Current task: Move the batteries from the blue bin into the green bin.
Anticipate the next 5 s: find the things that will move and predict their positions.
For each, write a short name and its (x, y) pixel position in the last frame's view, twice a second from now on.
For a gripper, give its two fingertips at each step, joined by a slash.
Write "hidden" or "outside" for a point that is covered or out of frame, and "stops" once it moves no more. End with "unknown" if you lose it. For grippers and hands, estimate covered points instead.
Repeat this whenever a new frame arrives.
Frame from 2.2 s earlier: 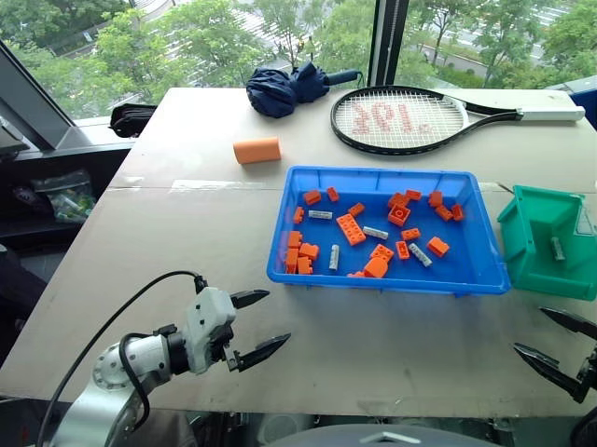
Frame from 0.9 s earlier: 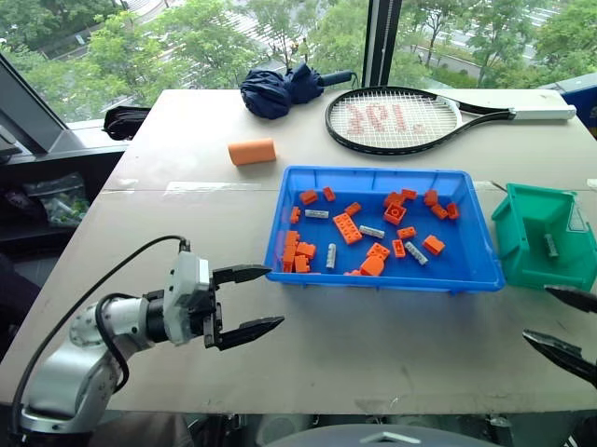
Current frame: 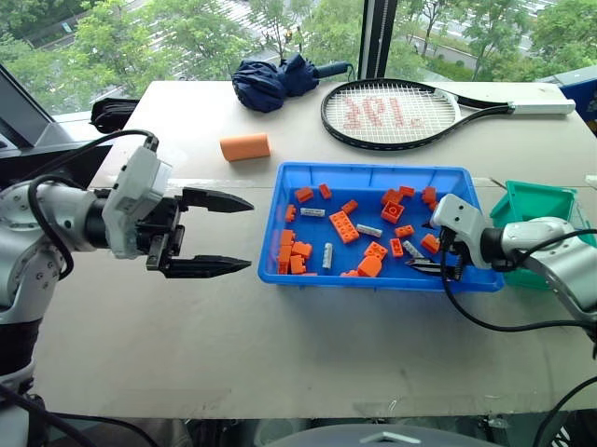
gray battery: (413, 251) (410, 250) (436, 226) (551, 215) hidden hidden hidden hidden hidden hidden hidden
gray battery: (368, 230) (368, 229) (369, 229) (366, 228) (363, 228) (363, 228) (364, 228) (373, 217) (443, 200) (528, 218) (530, 243)
orange brick: (431, 243) hidden (445, 251) (441, 250) stops
left gripper: (255, 208)/(252, 264) (260, 210)/(257, 267) (265, 201)/(262, 260) (302, 156)/(310, 210) (297, 153)/(308, 203) (276, 169)/(287, 217) (255, 186)/(264, 233) (248, 189)/(257, 236) (280, 165)/(290, 216) (314, 149)/(322, 203) (285, 168)/(294, 220)
right gripper: (422, 225)/(405, 263) (409, 243)/(405, 257) (437, 221)/(433, 232) (553, 212)/(544, 222) (574, 191)/(539, 213) (503, 199)/(473, 219) (416, 214)/(400, 229) (373, 212)/(366, 223) (443, 197)/(436, 207) (543, 196)/(521, 211) (488, 195)/(456, 226)

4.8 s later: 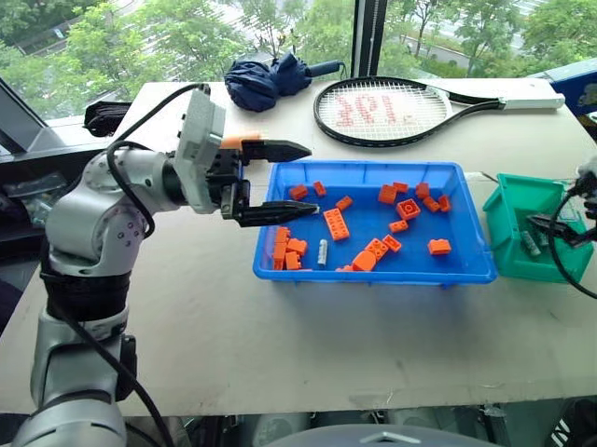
gray battery: (323, 251) (324, 251) (323, 251) (318, 251) (323, 246) (329, 241) (337, 237) (336, 238) (334, 240) (384, 228) (445, 232)
left gripper: (312, 153)/(319, 208) (246, 192)/(257, 237) (229, 205)/(241, 249) (229, 201)/(243, 246) (230, 196)/(243, 242) (233, 191)/(246, 237) (241, 186)/(252, 232) (244, 184)/(253, 230) (243, 191)/(251, 237) (262, 183)/(270, 230) (288, 171)/(296, 218)
right gripper: (566, 191)/(526, 217) (370, 202)/(350, 238) (319, 206)/(312, 249) (314, 223)/(326, 264) (314, 235)/(321, 257) (315, 238)/(318, 248) (322, 223)/(322, 235) (334, 225)/(333, 246) (335, 235)/(331, 245) (390, 208)/(377, 223) (459, 189)/(433, 207)

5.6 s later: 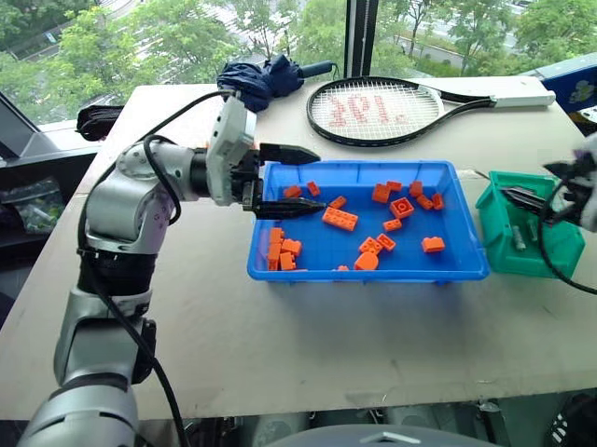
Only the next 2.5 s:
gray battery: (301, 210) (303, 209) (300, 210) (310, 204) (399, 172) (521, 191)
left gripper: (321, 157)/(327, 205) (245, 186)/(261, 224) (212, 194)/(232, 232) (227, 178)/(246, 219) (297, 150)/(309, 198) (347, 134)/(356, 185)
right gripper: (543, 166)/(499, 189) (354, 174)/(334, 210) (303, 199)/(292, 226) (315, 201)/(312, 210) (406, 171)/(398, 182) (528, 194)/(518, 204)

